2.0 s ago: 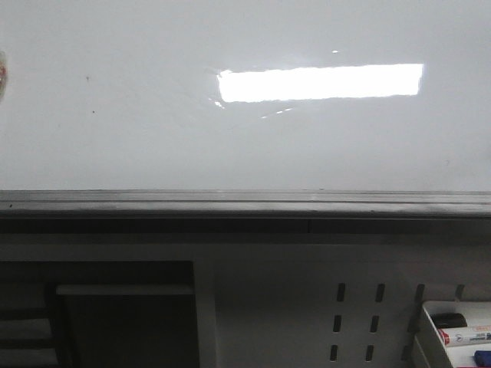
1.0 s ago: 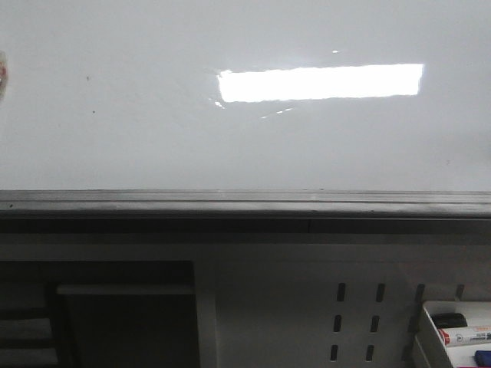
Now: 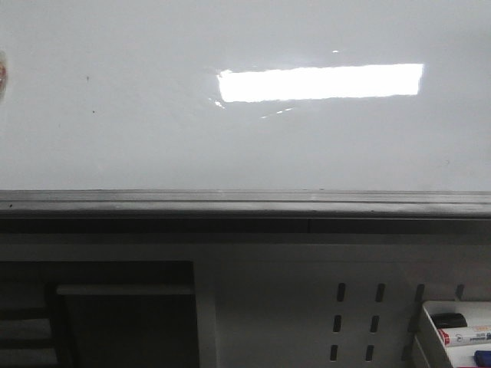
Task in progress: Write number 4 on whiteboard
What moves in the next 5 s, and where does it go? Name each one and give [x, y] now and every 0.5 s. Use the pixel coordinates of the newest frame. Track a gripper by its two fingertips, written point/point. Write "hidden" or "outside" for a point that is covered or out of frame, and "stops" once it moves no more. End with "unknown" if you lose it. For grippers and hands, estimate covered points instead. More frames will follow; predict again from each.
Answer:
black marker with taped red magnet: [1, 75] [1, 75] [1, 75] [1, 75] hidden hidden [28, 2] [107, 2] [181, 3] [196, 3] [198, 4]
robot's left gripper: outside outside outside outside outside outside outside outside [190, 0]/[189, 1] [186, 2]/[185, 3] [185, 1]/[184, 2]

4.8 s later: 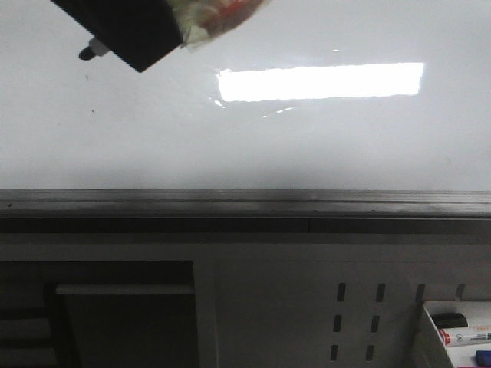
black marker with taped red magnet: [196, 3] [275, 11] [464, 27] [400, 8] [325, 32] [248, 67] [291, 34] [297, 78] [347, 79] [430, 3] [353, 4]
robot's left gripper: [186, 0]/[185, 1] outside outside outside outside outside outside outside outside outside outside
robot's right gripper: outside outside outside outside outside [265, 46]/[274, 47] [357, 3]/[367, 4] [303, 53]/[313, 53] outside outside outside

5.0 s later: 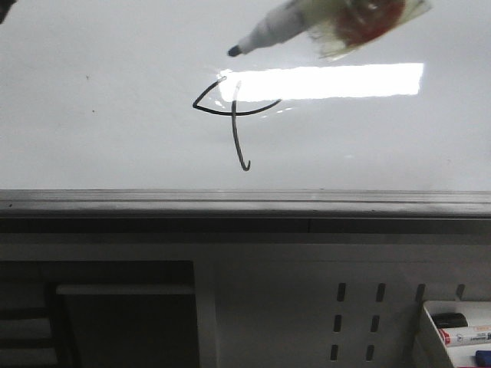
black marker with taped red magnet: [353, 4] [279, 16] [263, 10] [262, 10] [165, 14] [2, 19] hidden hidden hidden hidden hidden
robot's left gripper: outside outside outside/[256, 5] [247, 5]/[250, 10] outside outside outside outside outside outside outside

